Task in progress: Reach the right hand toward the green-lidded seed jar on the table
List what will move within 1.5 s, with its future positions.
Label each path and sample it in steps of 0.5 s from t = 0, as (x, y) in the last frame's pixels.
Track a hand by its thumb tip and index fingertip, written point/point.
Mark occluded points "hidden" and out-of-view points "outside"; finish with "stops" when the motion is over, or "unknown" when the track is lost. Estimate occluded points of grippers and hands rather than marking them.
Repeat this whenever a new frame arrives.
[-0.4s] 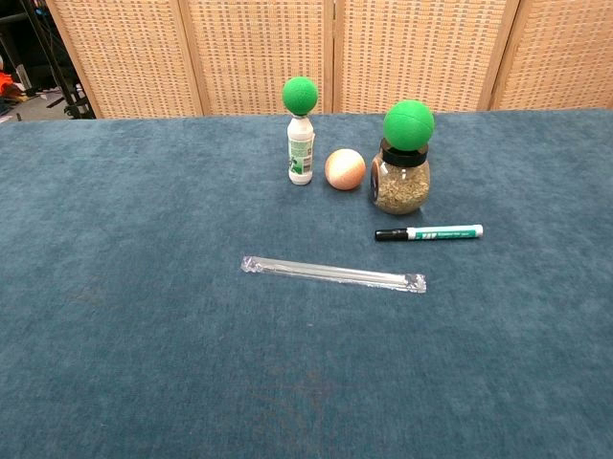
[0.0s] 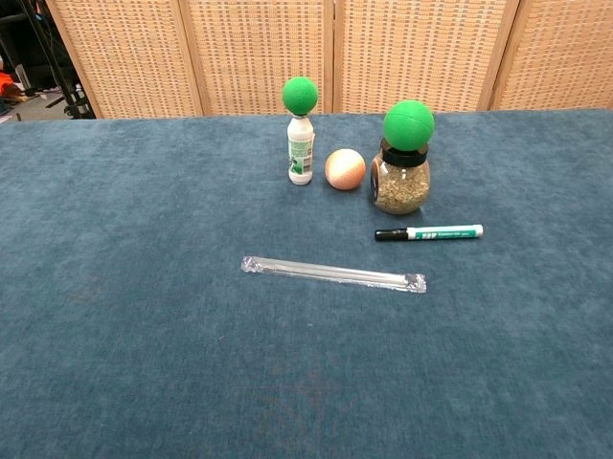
right robot hand: outside outside (611, 81)/(543, 76) (553, 83)/(457, 80)

